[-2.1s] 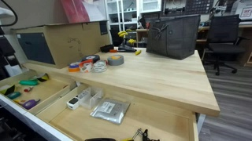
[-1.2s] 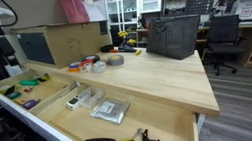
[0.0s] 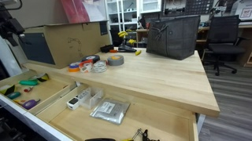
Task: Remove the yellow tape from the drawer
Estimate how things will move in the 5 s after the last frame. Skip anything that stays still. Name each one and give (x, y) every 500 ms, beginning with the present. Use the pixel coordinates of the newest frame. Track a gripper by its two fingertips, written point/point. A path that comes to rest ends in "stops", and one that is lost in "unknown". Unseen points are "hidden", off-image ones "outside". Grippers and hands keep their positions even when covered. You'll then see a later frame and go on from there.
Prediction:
gripper: (26, 43)/(17, 46) (29, 46)/(20, 48) (29, 51)/(19, 53) (27, 56)/(18, 58) (25, 57)/(18, 59) (26, 57)/(18, 59) (26, 64)/(19, 65) (19, 76)/(12, 74) (15, 78)/(7, 77) (19, 80)/(8, 79) (17, 81)/(5, 81)

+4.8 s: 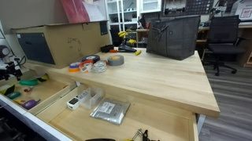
yellow and black striped tape roll: (6, 90) (6, 90) (6, 90) (6, 90) (6, 90) (6, 90) (6, 90) (6, 89) (7, 88) (8, 84) (11, 82)
gripper: (19, 80)/(8, 80) (14, 84)/(2, 84) (15, 84)/(2, 86) (23, 85)/(11, 87) (15, 83)/(3, 84) (16, 86)/(3, 87) (16, 87)/(8, 89) (14, 87)/(11, 88) (15, 85)/(12, 86) (16, 81)/(13, 82) (19, 79)/(16, 79)

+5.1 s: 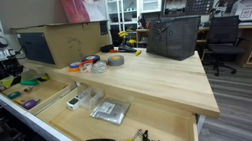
yellow and black striped tape roll: (11, 81) (17, 82) (13, 82) (12, 82) (18, 79) (26, 75) (29, 73) (32, 73) (44, 67) (53, 59) (57, 52)
gripper: (20, 79)/(17, 79) (26, 80)/(23, 80) (22, 80)/(19, 81) (16, 81)/(13, 82) (22, 78)/(21, 78) (28, 75)/(27, 75) (30, 74)/(29, 73) (31, 75)/(31, 74) (45, 70)/(45, 69) (53, 63)/(53, 61) (53, 57)/(54, 55)

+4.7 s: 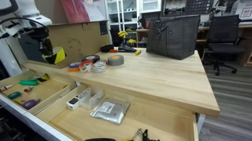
yellow and black striped tape roll: (54, 56) (59, 49) (64, 41) (74, 40) (83, 43) (88, 47) (90, 50) (98, 54) (107, 54) (114, 56) (116, 60)
gripper: (53, 60)/(54, 58) (55, 54)/(57, 52) (61, 43)/(62, 42) (71, 42)/(72, 41) (82, 45)/(83, 44) (87, 48)/(87, 46) (87, 52)/(87, 50) (95, 56)/(96, 55) (107, 57)/(108, 56) (113, 56)/(114, 55) (115, 64)/(116, 63)

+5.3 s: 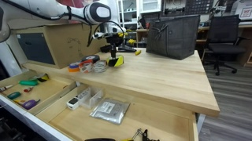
yellow and black striped tape roll: (115, 61) (116, 63) (117, 67) stops
gripper: (115, 63)/(115, 62) (116, 62)/(116, 61) (116, 63)/(116, 61) (116, 53)/(115, 50) (113, 44)/(111, 43) (112, 43)/(110, 43) (114, 43)/(111, 43) (113, 42)/(111, 43) (104, 22)/(100, 25) outside outside

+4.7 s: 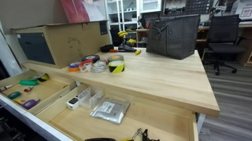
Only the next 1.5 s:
gripper: outside outside (54, 16)/(47, 17) (77, 16)/(68, 18)

